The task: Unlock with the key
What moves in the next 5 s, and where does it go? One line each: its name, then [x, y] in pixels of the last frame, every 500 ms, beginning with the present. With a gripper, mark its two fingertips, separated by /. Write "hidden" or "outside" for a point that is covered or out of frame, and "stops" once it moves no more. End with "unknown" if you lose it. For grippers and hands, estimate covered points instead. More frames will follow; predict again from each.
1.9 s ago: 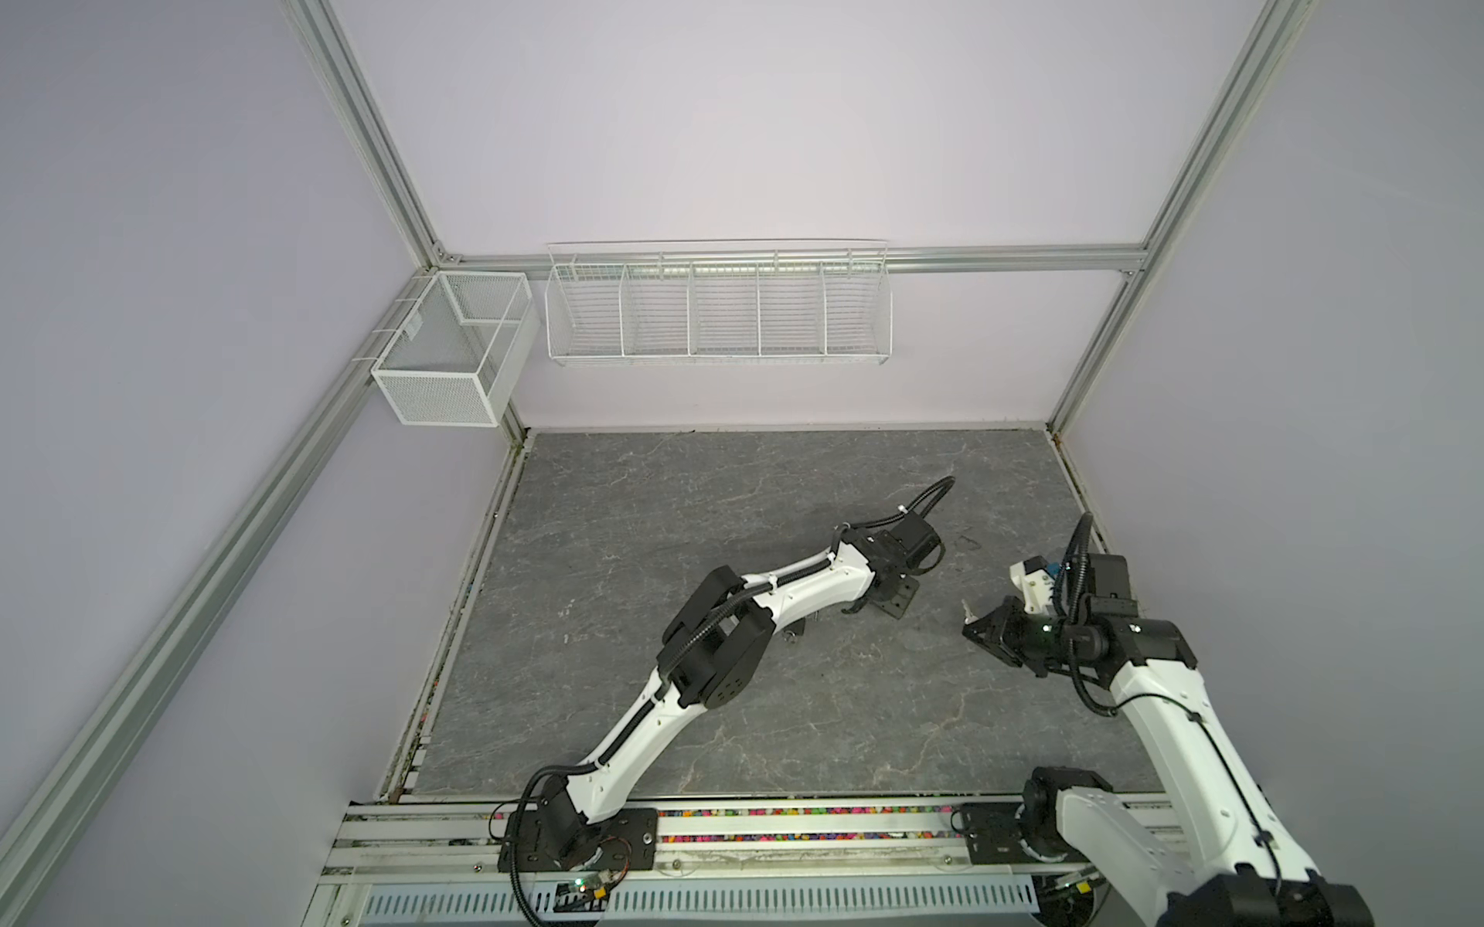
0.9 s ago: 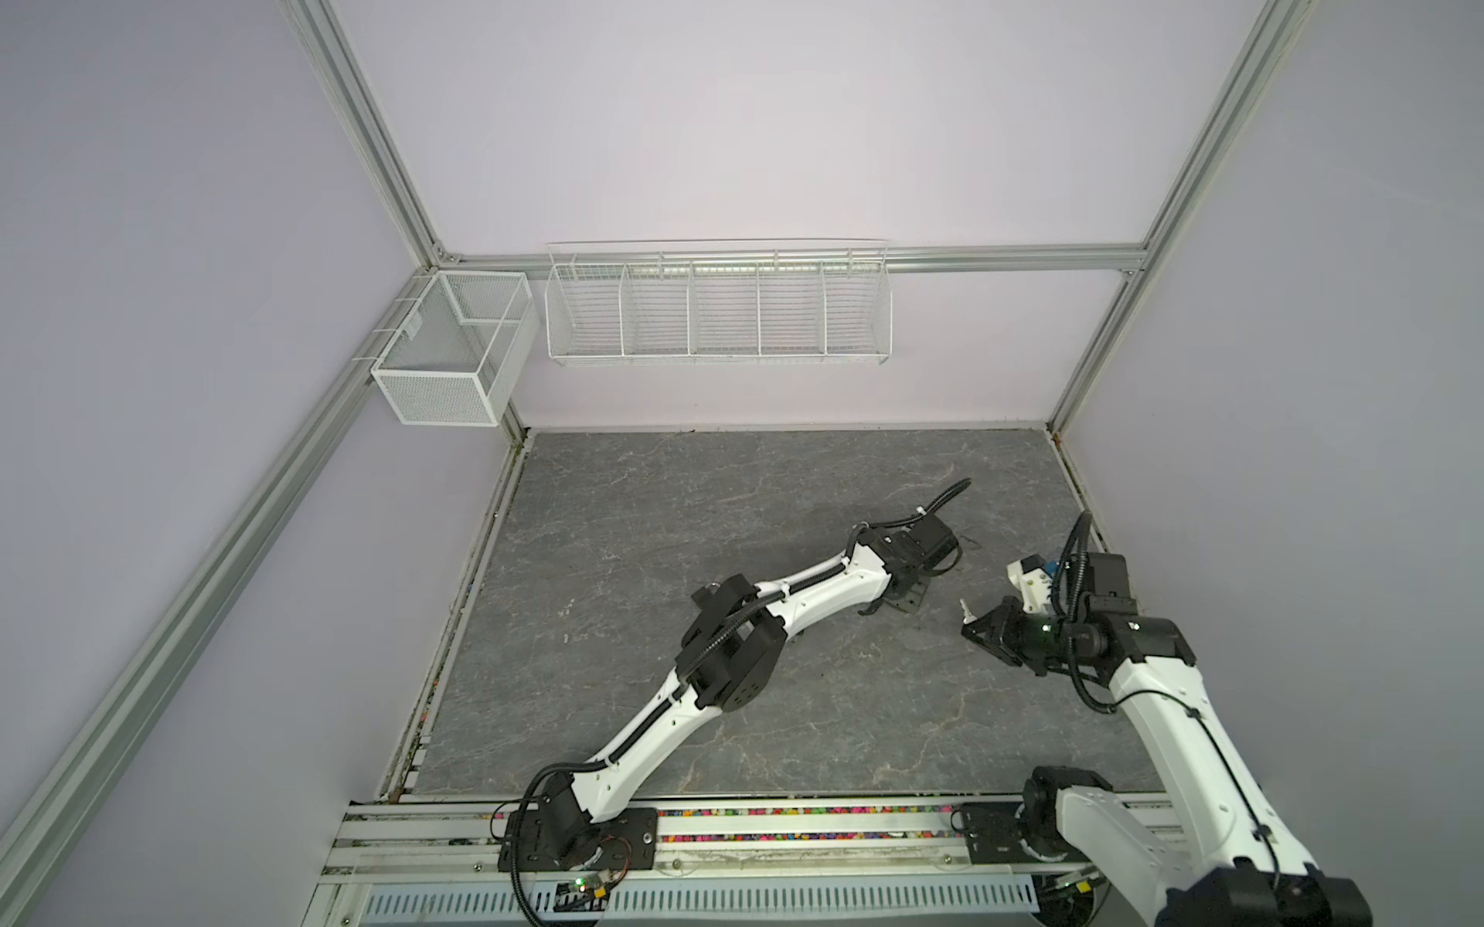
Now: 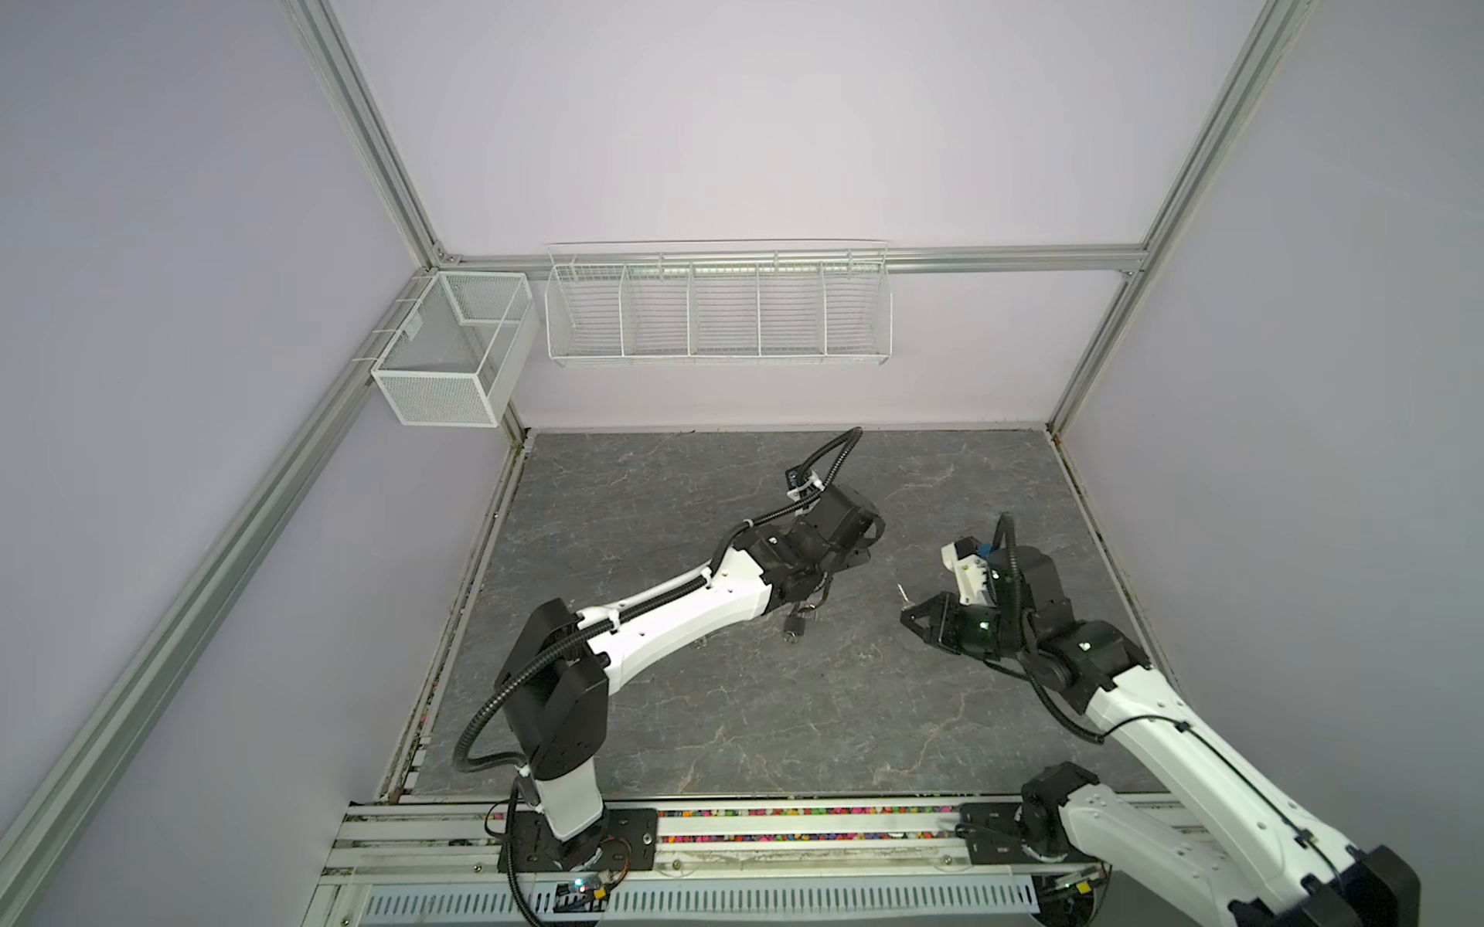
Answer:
small silver key: [902, 596] [851, 586] [837, 574] [832, 572] [832, 570] [833, 565] [839, 561] [841, 557] [842, 556] [837, 559] [830, 563]
left gripper: [860, 552]/[869, 559] [842, 552]/[851, 559] [832, 549]/[841, 556] [830, 544]/[839, 551] [828, 542]/[837, 549] [827, 541]/[836, 548] [826, 538]/[835, 545] stops
right gripper: [900, 616]/[904, 610] [849, 607]/[853, 600] [832, 591]/[837, 584] [828, 588]/[832, 581] [827, 586]/[832, 579] [829, 581]/[833, 574] [834, 575]/[839, 568] [837, 571]/[841, 564] [837, 570]/[842, 563] [833, 572]/[837, 565] [826, 575]/[830, 568]

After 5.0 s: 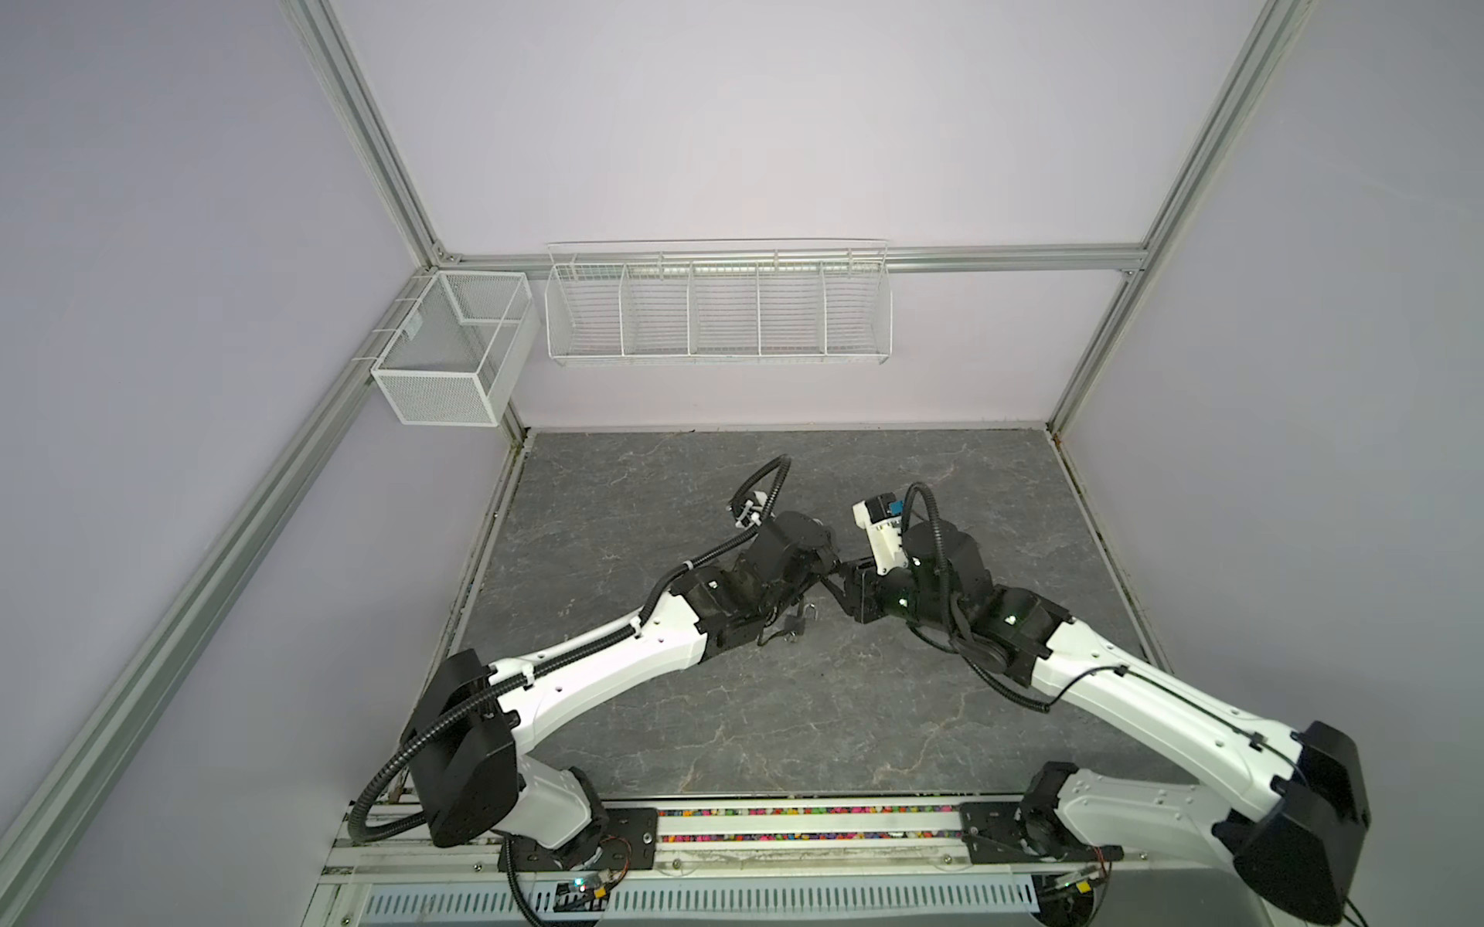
small silver key: [830, 563] [830, 558] [827, 556] [826, 553] [826, 552] [824, 549] [827, 547] [826, 547] [826, 547] [819, 542] [828, 531]
right gripper: [826, 575]/[830, 568] [825, 570]/[830, 563] [823, 567]/[828, 560] [823, 563]/[828, 556] [823, 561]/[828, 554] [822, 556]/[827, 549] [825, 554]/[830, 547] [824, 554]/[829, 547] [823, 554]/[828, 547] [819, 549]/[823, 542] [828, 535]/[832, 531]

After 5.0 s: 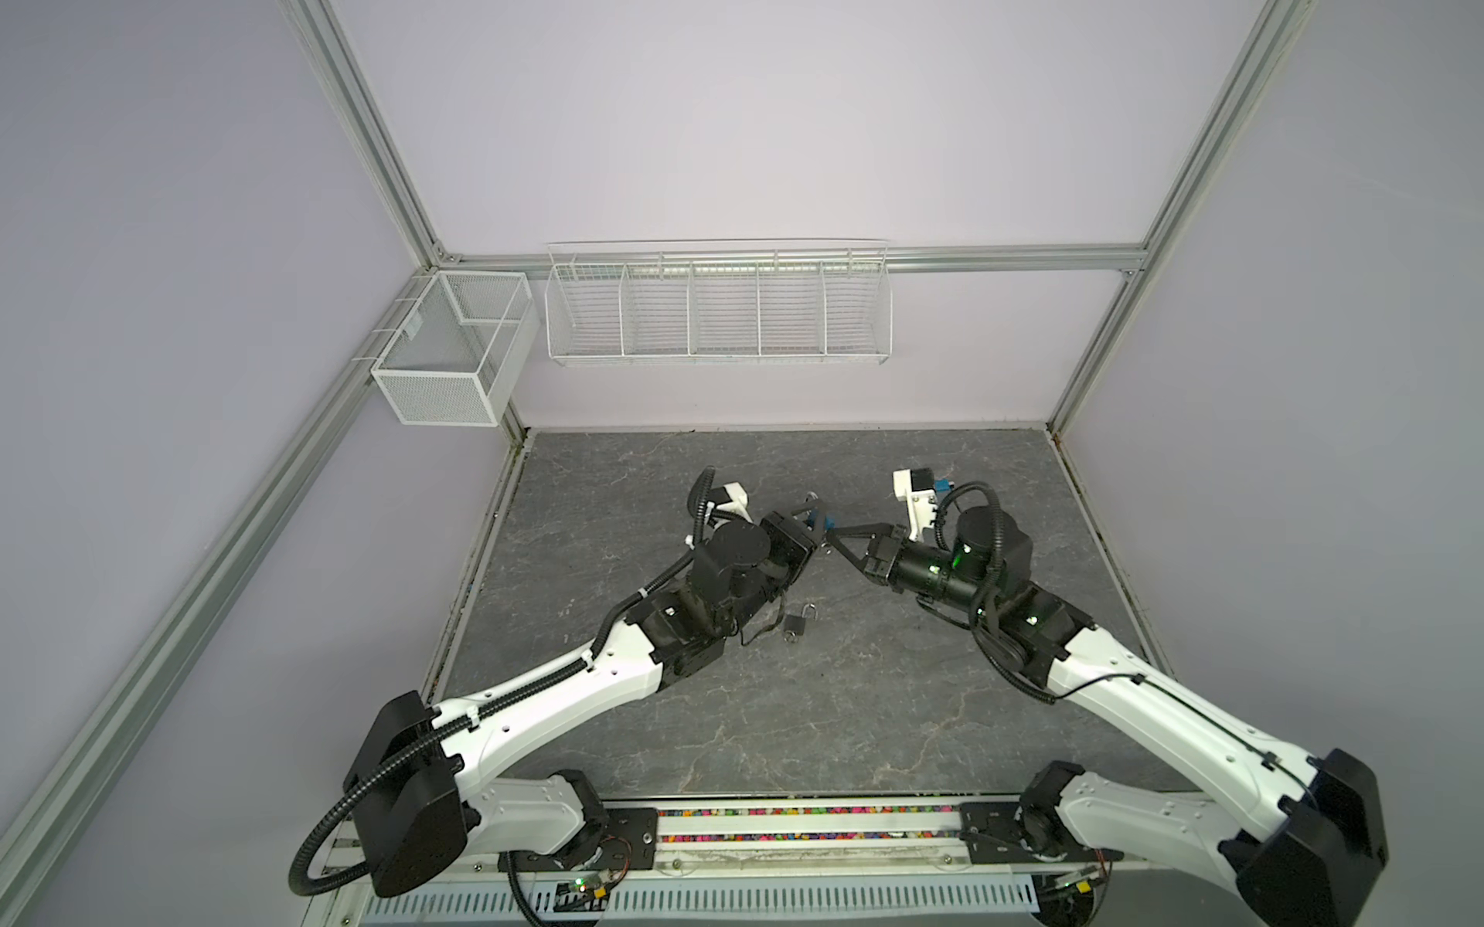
left gripper: [807, 514]/[821, 526] [809, 501]/[823, 513] [806, 522]/[821, 532] [805, 539]/[817, 552] [805, 551]/[813, 569] [804, 557]/[813, 569] [802, 561]/[814, 565] [749, 549]/[758, 552] [682, 572]/[689, 586] [692, 580]/[705, 586] [705, 593]/[722, 594]
right gripper: [828, 535]/[832, 531] [830, 524]/[834, 517] [839, 531]/[844, 522] [863, 550]/[867, 539] [890, 571]/[892, 557] [905, 577]/[909, 557] [918, 579]/[923, 552] [921, 579]/[923, 549] [856, 598]/[853, 570] [828, 610]/[827, 585] [807, 619]/[807, 596]

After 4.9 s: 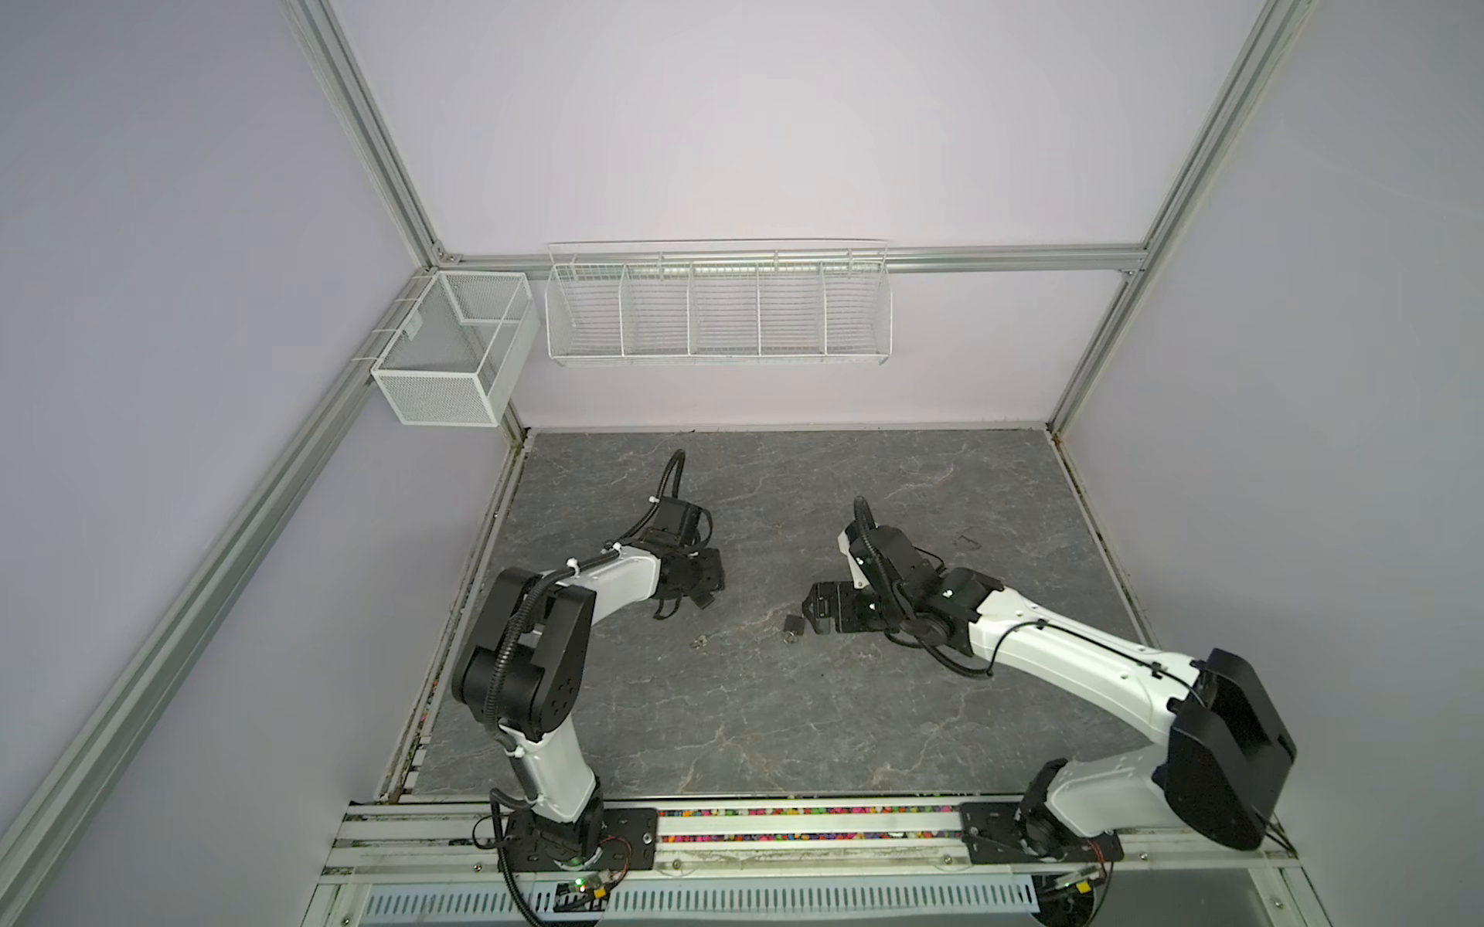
left gripper: [700, 586]/[716, 586] [720, 612]/[738, 615] [726, 605]/[746, 607] [730, 604]/[751, 607] [730, 605]/[751, 607] [720, 588]/[740, 588] [662, 554]/[677, 556] [628, 578]/[642, 576] [622, 586]/[636, 584] [634, 604]/[648, 599] [657, 610]/[669, 606]
right gripper: [807, 619]/[807, 596] [807, 619]/[807, 596] [808, 622]/[810, 600] [809, 625]/[812, 605] [809, 626]/[812, 605] [807, 628]/[807, 607] [742, 648]/[744, 622] [694, 649]/[696, 628] [687, 649]/[691, 635] [725, 671]/[728, 661] [721, 669]/[723, 662]

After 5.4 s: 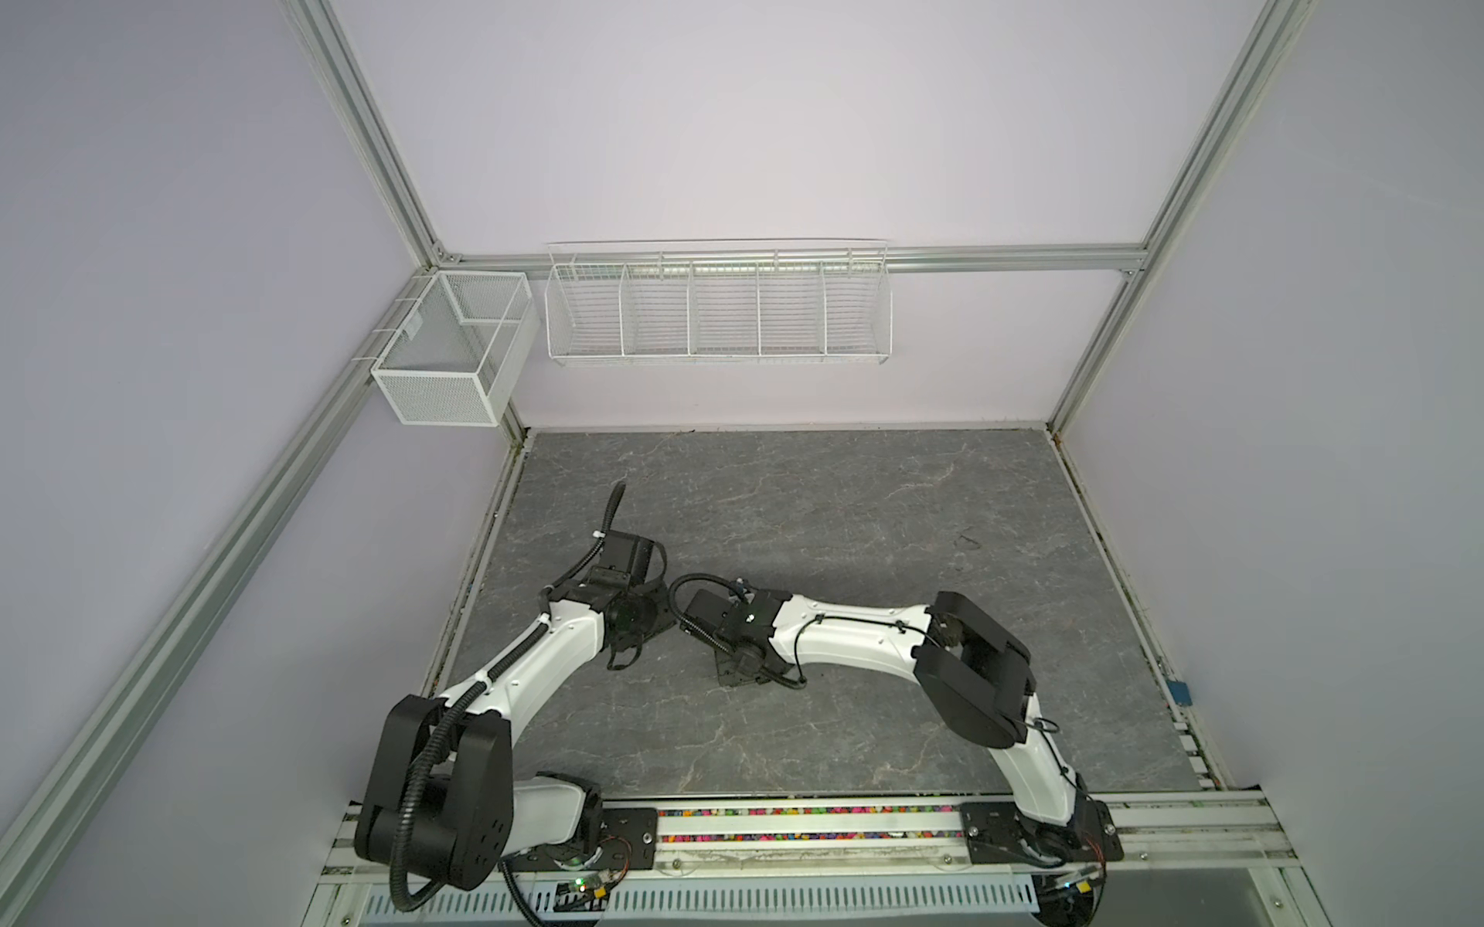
small silver key: hidden hidden hidden hidden [721, 600] [710, 586] [714, 586] [715, 578] [717, 564] [724, 549] [729, 538]
left gripper: [663, 616]/[675, 614] [675, 621]/[687, 618] [687, 621]/[700, 617] [699, 621]/[713, 617] [705, 603]/[714, 589] [707, 579]/[716, 561] [707, 586]/[718, 571] [705, 574]/[717, 559] [707, 552]/[717, 535] [717, 534]/[726, 516] [726, 521]/[733, 504]
right gripper: [721, 677]/[723, 670] [725, 674]/[727, 667] [734, 667]/[735, 659] [744, 661]/[744, 652] [723, 616]/[726, 610] [710, 603]/[714, 596] [714, 604]/[719, 597] [716, 598]/[721, 591] [718, 584]/[723, 577] [721, 567]/[728, 558] [725, 553]/[730, 543]

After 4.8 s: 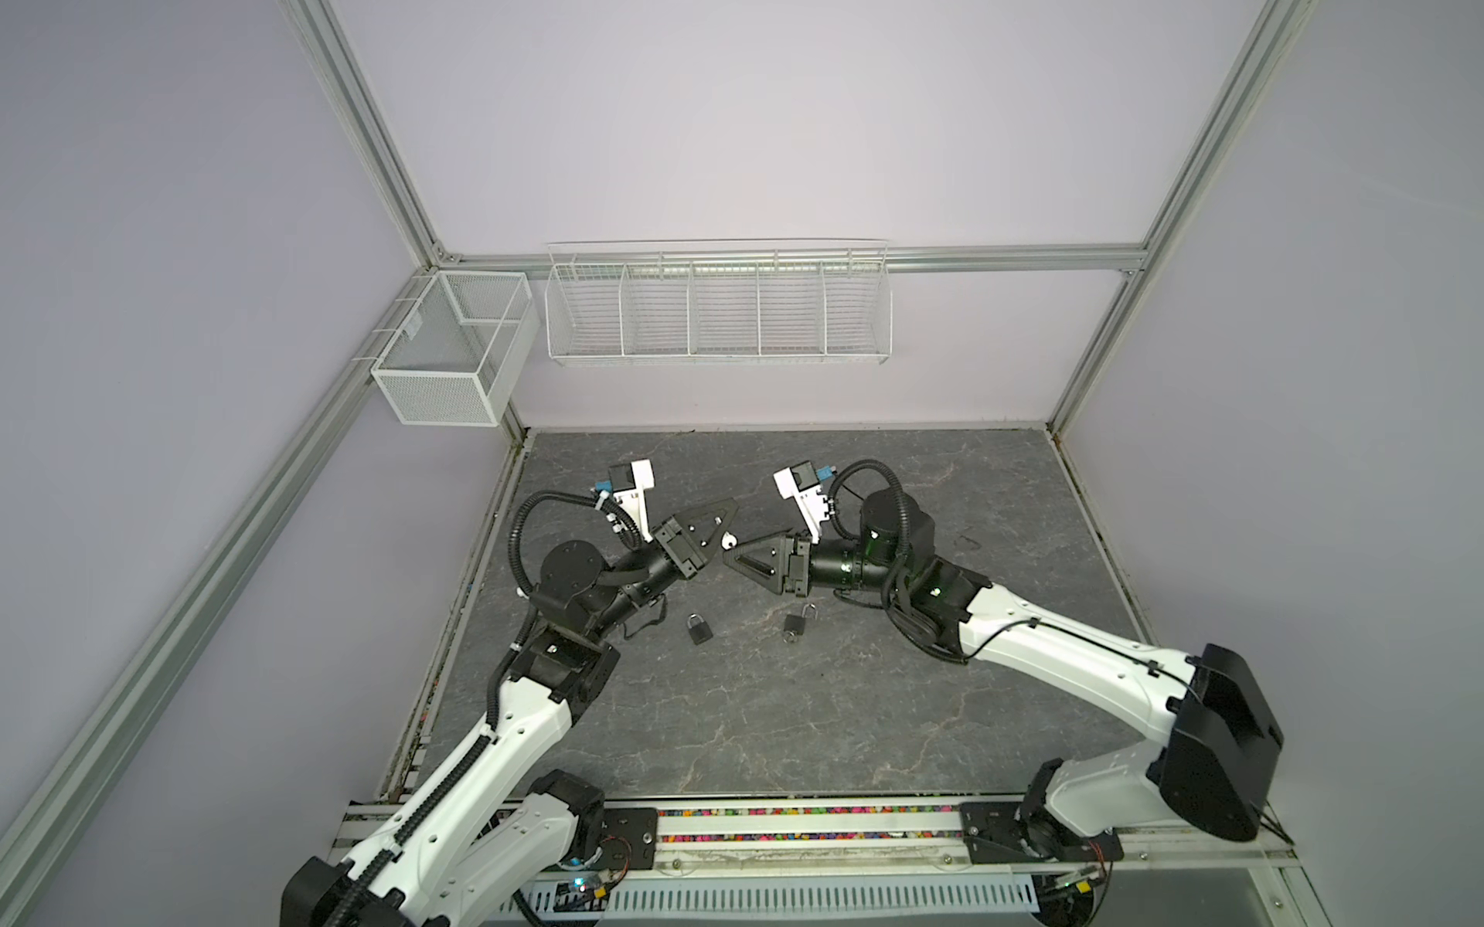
small silver key: [728, 540] [730, 535] [733, 533] [752, 560] [772, 586] [771, 611] [772, 614] [771, 618] [761, 633] [745, 617] [733, 605]
left gripper: [723, 524]/[730, 505] [729, 518]/[736, 502] [733, 517]/[742, 501] [714, 564]/[723, 552] [696, 612]/[705, 603] [702, 638]/[717, 633] [710, 628]/[726, 626] [713, 625]/[730, 621] [719, 616]/[735, 607] [721, 605]/[735, 594] [723, 596]/[735, 584]
right gripper: [723, 556]/[730, 547] [726, 549]/[730, 539] [728, 547]/[733, 538] [750, 575]/[755, 567] [772, 603]/[777, 596] [771, 625]/[774, 620] [772, 628]/[774, 621] [770, 633]/[773, 626] [761, 649]/[765, 642] [744, 633]/[748, 626] [730, 621]/[735, 614]

